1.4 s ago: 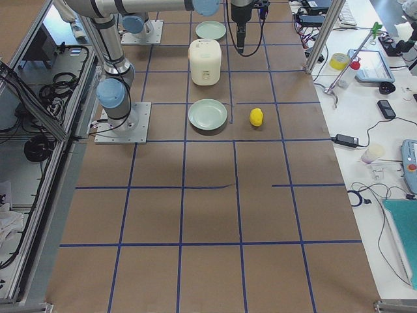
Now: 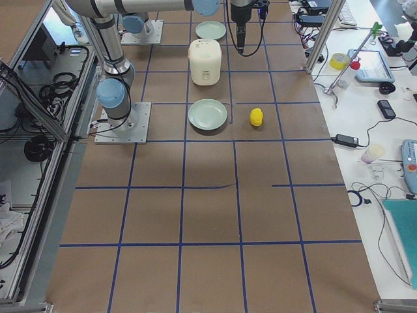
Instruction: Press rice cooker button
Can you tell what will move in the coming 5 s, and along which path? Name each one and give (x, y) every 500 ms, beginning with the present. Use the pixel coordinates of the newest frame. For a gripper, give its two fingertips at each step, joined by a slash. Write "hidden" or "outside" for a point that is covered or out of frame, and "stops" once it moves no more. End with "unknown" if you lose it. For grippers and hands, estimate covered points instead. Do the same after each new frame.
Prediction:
cream rice cooker: (205, 62) (205, 62) (205, 62) (205, 62) (205, 62) (205, 62) (205, 62) (205, 62) (205, 60) (205, 56) (205, 52)
black robot gripper: (240, 53)/(240, 52) (238, 53)/(238, 51) (236, 52)/(236, 50) (229, 50)/(229, 49) (215, 49)/(215, 48) (211, 52)/(211, 51) (207, 55)/(207, 54) (207, 56)/(207, 55) (214, 54)/(214, 53) (224, 53)/(224, 52) (234, 53)/(234, 51)

